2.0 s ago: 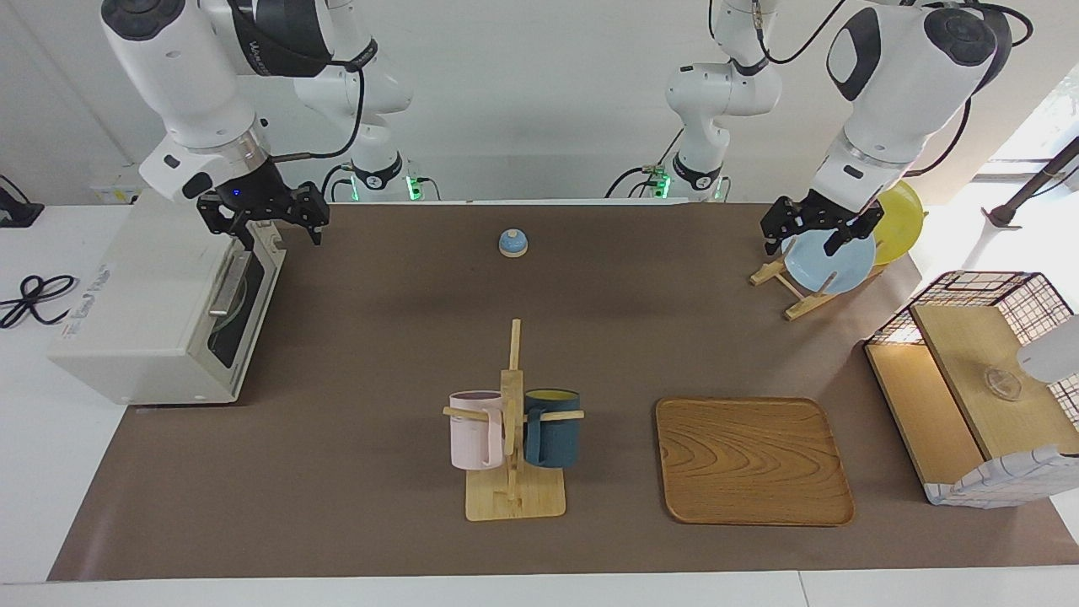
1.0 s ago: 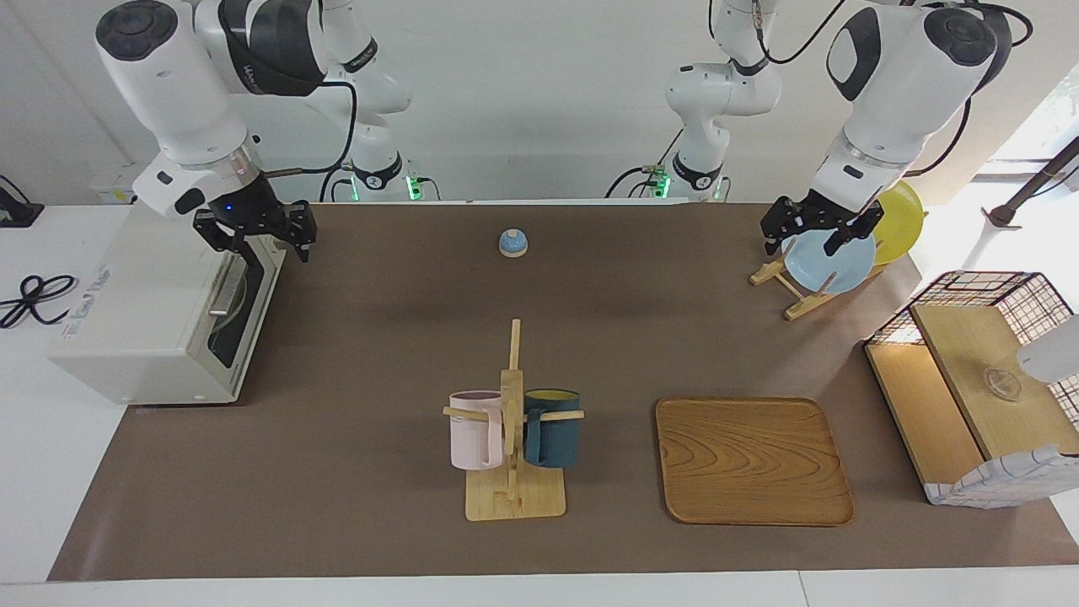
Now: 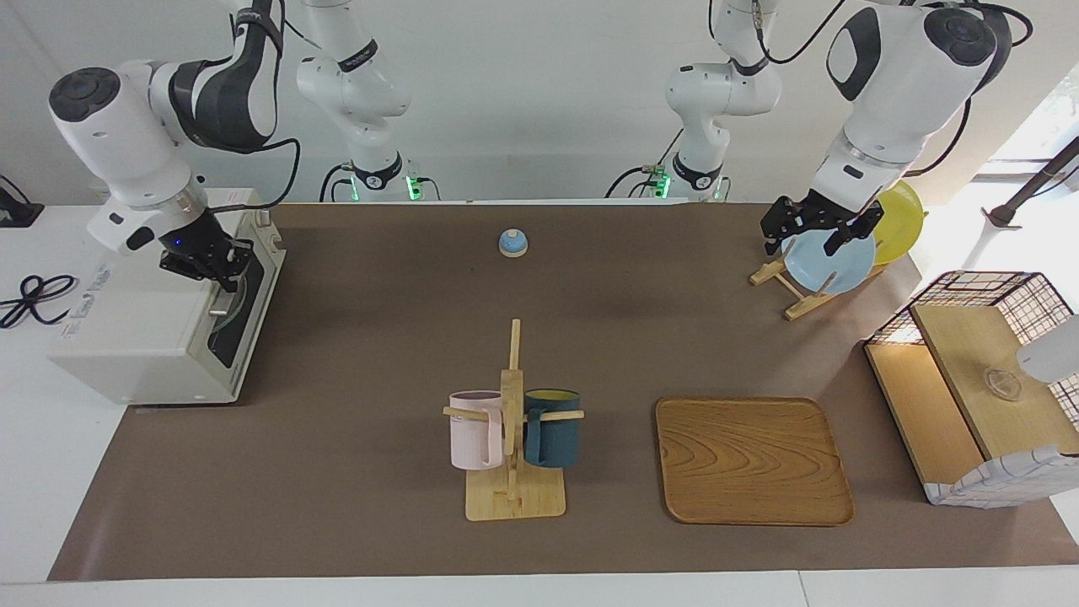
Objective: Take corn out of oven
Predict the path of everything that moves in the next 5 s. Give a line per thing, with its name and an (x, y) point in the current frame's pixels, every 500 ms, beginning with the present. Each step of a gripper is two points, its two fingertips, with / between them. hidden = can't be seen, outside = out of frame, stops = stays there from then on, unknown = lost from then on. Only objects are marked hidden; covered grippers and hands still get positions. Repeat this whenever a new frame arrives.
toaster oven door: (245, 314) (245, 314) (245, 314) (253, 314) (274, 318) (289, 326) (297, 331) stops
robot's right gripper: (231, 288)/(231, 288) (225, 291)/(226, 291) (225, 291)/(226, 291) (255, 294)/(255, 294) (304, 311)/(305, 311) (336, 335)/(337, 335) (342, 343)/(343, 343) (372, 342)/(373, 342) (328, 303)/(337, 303) (286, 300)/(319, 302) (279, 302)/(312, 302)

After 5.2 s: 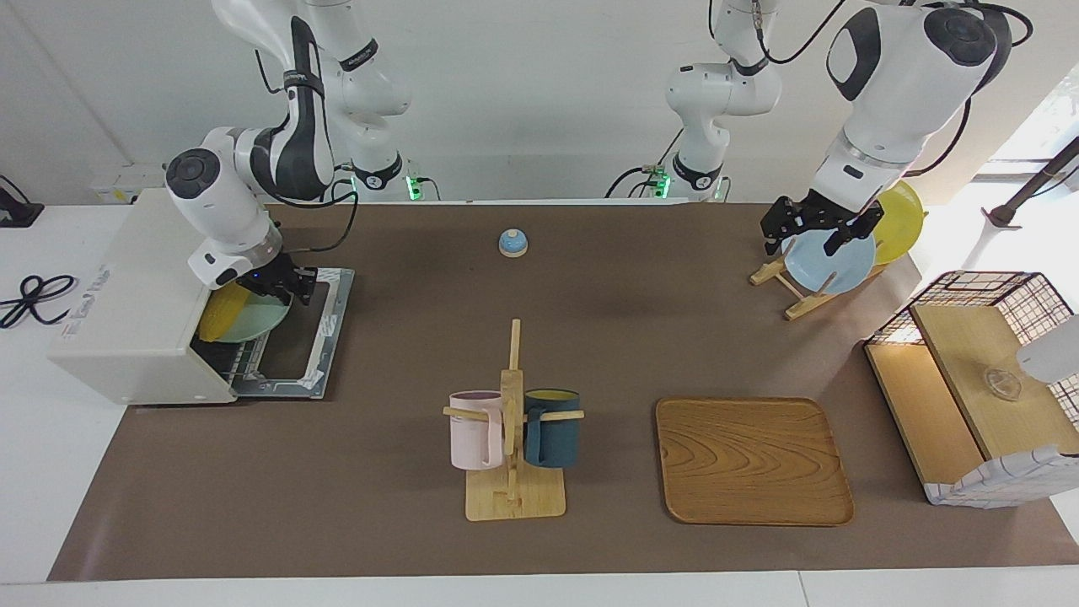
toaster oven door: (298, 332) (298, 332) (298, 332) (298, 332) (298, 332) (298, 332) (298, 332) (298, 332) (298, 332) (292, 327) (256, 316)
pale green plate: (243, 303) (265, 309) (331, 312) (429, 315) (510, 319) stops
yellow corn cob: (226, 300) (259, 307) (316, 307) (411, 311) (496, 316) (516, 320) stops
robot's left gripper: (774, 251)/(829, 251) (774, 251)/(829, 251) (774, 251)/(829, 251) (774, 251)/(829, 251) (774, 251)/(829, 251) (774, 251)/(829, 251) (763, 251)/(818, 253) (650, 252)/(702, 264) (541, 281)/(587, 294) (504, 304)/(547, 316) (489, 304)/(531, 314)
robot's right gripper: (287, 302)/(307, 302) (306, 300)/(309, 299) (380, 294)/(381, 294) (496, 299)/(497, 299) (554, 315)/(555, 315) (556, 319)/(579, 321) (447, 324)/(470, 327) (378, 335)/(379, 335) (347, 337)/(347, 337) (338, 331)/(339, 331) (274, 290)/(274, 290)

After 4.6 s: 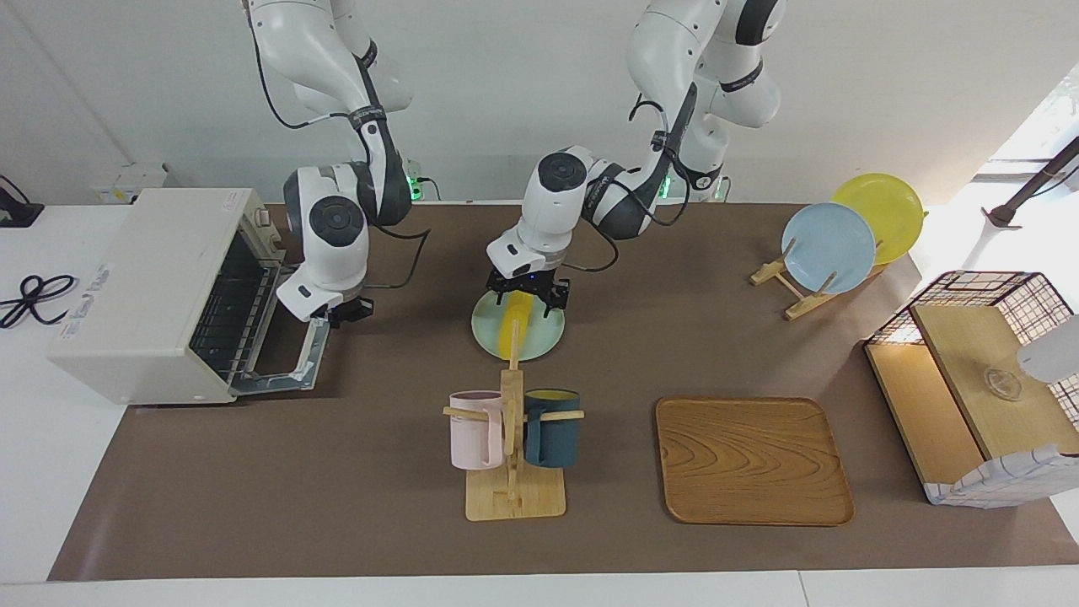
toaster oven door: (290, 325) (249, 314) stops
yellow corn cob: (516, 320) (516, 320) (516, 320) (516, 322) (514, 327) (596, 333) (690, 384) (744, 438) (754, 465) stops
robot's left gripper: (500, 306)/(543, 317) (488, 305)/(530, 315) (491, 311)/(534, 320) (494, 313)/(532, 320) (504, 319)/(526, 323) (577, 320)/(603, 321) (697, 370)/(721, 366) (729, 447)/(753, 442) (735, 459)/(761, 455) (740, 442)/(788, 434) (774, 334)/(828, 328)
robot's right gripper: (334, 325)/(334, 325) (260, 286)/(260, 286) (238, 271)/(238, 271) (248, 246)/(289, 243) (259, 241)/(320, 235) (256, 240)/(317, 234) (254, 238)/(315, 233) stops

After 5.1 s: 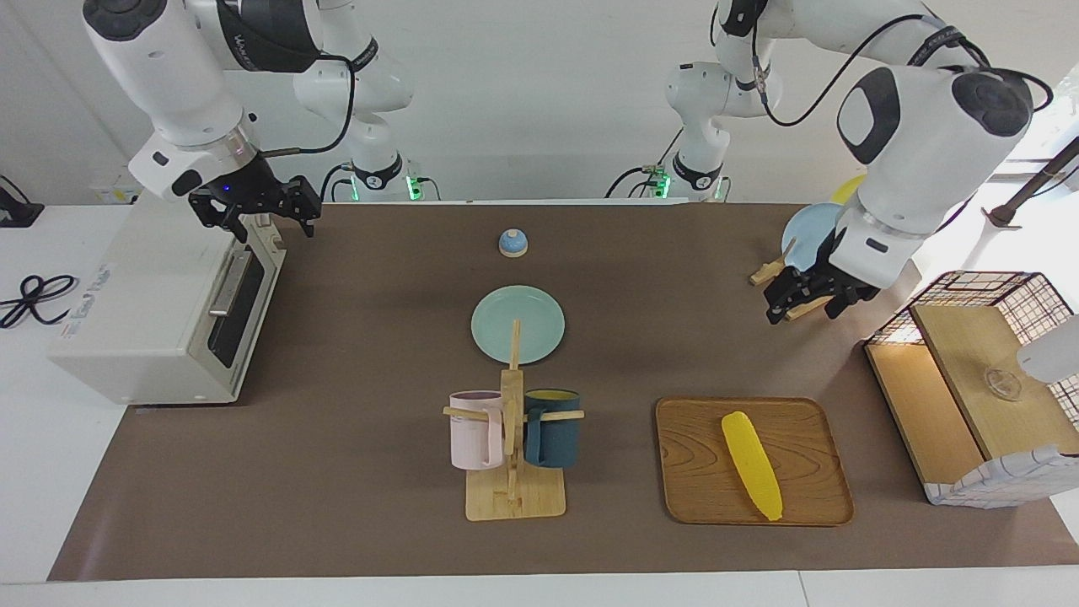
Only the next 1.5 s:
robot's left gripper: (777, 321)/(830, 315) (785, 251)/(839, 244) (771, 241)/(823, 237) (772, 241)/(825, 237)

